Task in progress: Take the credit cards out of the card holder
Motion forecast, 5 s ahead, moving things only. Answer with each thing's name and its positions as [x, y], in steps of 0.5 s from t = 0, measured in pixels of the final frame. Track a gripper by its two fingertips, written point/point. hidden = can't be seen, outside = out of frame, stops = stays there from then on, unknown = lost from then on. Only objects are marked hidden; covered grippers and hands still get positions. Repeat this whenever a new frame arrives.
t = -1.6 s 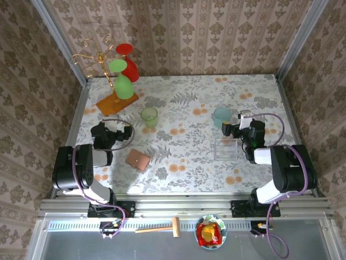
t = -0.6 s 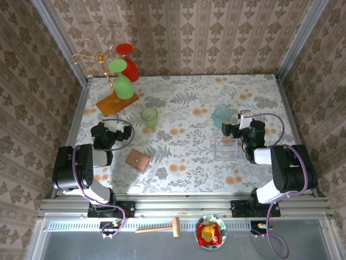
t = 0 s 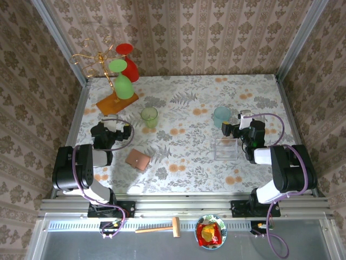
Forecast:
clear plastic tray: [226, 149] [226, 149] [226, 149] [226, 149] [226, 149] [226, 149] [226, 149] [226, 149] [223, 147] [218, 144] [213, 141]
robot's left gripper: [110, 121]/[128, 123] [106, 118]/[125, 120] [100, 118]/[120, 117] [96, 122]/[116, 119] [102, 122]/[122, 122] [105, 127]/[125, 127] [104, 129]/[123, 128] stops
robot's right gripper: [225, 122]/[242, 118] [225, 121]/[242, 118] [227, 120]/[245, 117] [231, 127]/[249, 129] [234, 137]/[247, 140] [236, 139]/[243, 141] [236, 140]/[240, 141] [235, 141]/[238, 142] [235, 141]/[237, 142] [234, 141]/[236, 142] [230, 139]/[231, 139]

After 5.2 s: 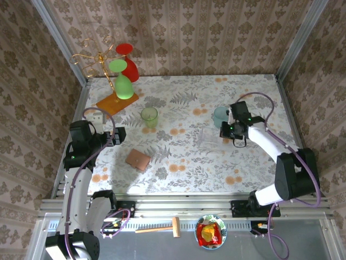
brown leather card holder: [138, 160] [138, 160] [138, 160] [138, 160] [138, 160] [138, 160] [138, 160] [139, 161] [140, 161] [145, 165] [149, 168]
clear plastic tray: [211, 139] [203, 135] [196, 130] [190, 126] stops
robot's left gripper: [103, 130]/[122, 129] [103, 130]/[122, 129] [103, 130]/[122, 129] [104, 130]/[123, 129] [105, 131]/[123, 130] [109, 137]/[124, 132] [129, 148]/[144, 142] [138, 143]/[152, 141] [137, 151]/[151, 149] [137, 162]/[153, 159] [142, 164]/[159, 165]
robot's right gripper: [222, 133]/[223, 133] [198, 116]/[198, 116] [199, 117]/[199, 117] [198, 119]/[199, 119] [196, 117]/[200, 117] [196, 112]/[201, 112] [197, 119]/[202, 120] [196, 127]/[201, 128] [193, 136]/[198, 136] [189, 139]/[195, 139] [190, 143]/[197, 142]

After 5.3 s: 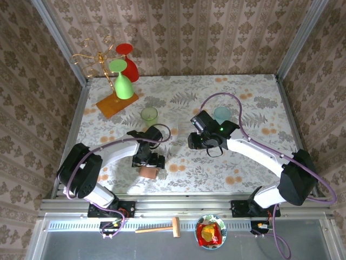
brown leather card holder: [149, 168] [150, 167] [158, 161] [167, 159] [177, 156] [184, 154] stops
robot's left gripper: [142, 166]/[160, 167] [143, 167]/[158, 168] [151, 161]/[166, 162] [171, 153]/[186, 153] [176, 154]/[193, 153] [175, 154]/[192, 153] [164, 149]/[177, 145] [157, 149]/[167, 144] [154, 150]/[163, 144] stops
robot's right gripper: [191, 143]/[198, 143] [192, 143]/[199, 143] [197, 144]/[204, 143] [210, 142]/[218, 142] [210, 145]/[218, 145] [208, 146]/[215, 147] [195, 149]/[202, 149] [185, 149]/[192, 149] [182, 151]/[189, 150] stops

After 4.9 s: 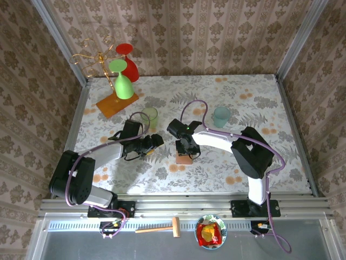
brown leather card holder: [184, 154] [184, 154] [184, 154] [182, 154] [182, 154] [182, 154] [182, 154] [182, 153] [178, 154] [175, 155] [174, 155]
robot's left gripper: [154, 149]/[163, 143] [154, 149]/[163, 143] [164, 149]/[173, 145] [171, 150]/[180, 146] [171, 148]/[181, 144] [171, 148]/[181, 144] [171, 148]/[181, 143] [168, 146]/[177, 140] [165, 144]/[174, 139] stops
robot's right gripper: [183, 153]/[189, 152] [185, 153]/[188, 152] [186, 152]/[187, 152] [185, 152]/[187, 152] [190, 153]/[193, 153] [190, 153]/[193, 153] [192, 153]/[193, 153] [193, 149]/[194, 149] [189, 146]/[189, 146] [178, 144]/[179, 144] [178, 144]/[179, 144]

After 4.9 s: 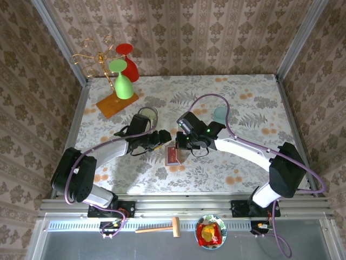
brown leather card holder: [174, 155] [175, 155] [179, 154] [182, 155] stops
robot's left gripper: [162, 144]/[171, 139] [170, 145]/[178, 141] [175, 145]/[183, 141] [184, 145]/[191, 142] [189, 148]/[196, 145] [191, 149]/[198, 146] [191, 147]/[198, 143] [187, 147]/[194, 144] [172, 150]/[181, 147] [169, 154]/[178, 151] [168, 155]/[178, 152]
robot's right gripper: [178, 144]/[178, 144] [186, 147]/[186, 147] [200, 150]/[200, 150] [203, 152]/[203, 153] [202, 153]/[205, 153] [202, 148]/[206, 149] [198, 154]/[199, 154] [195, 157]/[196, 158] [195, 157]/[195, 157] [189, 152]/[190, 152] [193, 155]/[194, 156]

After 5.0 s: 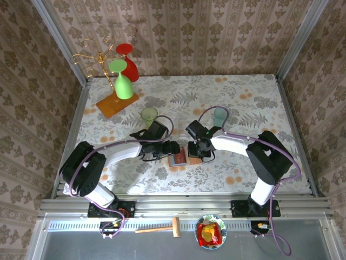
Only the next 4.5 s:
robot's left gripper: [168, 155]/[178, 152] [168, 156]/[178, 154] [173, 153]/[181, 151] [171, 155]/[180, 153] [169, 158]/[178, 156] [166, 159]/[175, 157] [168, 151]/[175, 148] [167, 146]/[173, 144] [176, 152]/[178, 151] [182, 155]/[182, 155]
robot's right gripper: [193, 155]/[194, 156] [193, 159]/[194, 159] [194, 157]/[195, 157] [192, 157]/[193, 157] [190, 158]/[192, 157] [192, 159]/[193, 159] [190, 155]/[193, 155] [185, 152]/[188, 152] [182, 153]/[185, 154] [186, 155]/[189, 156]

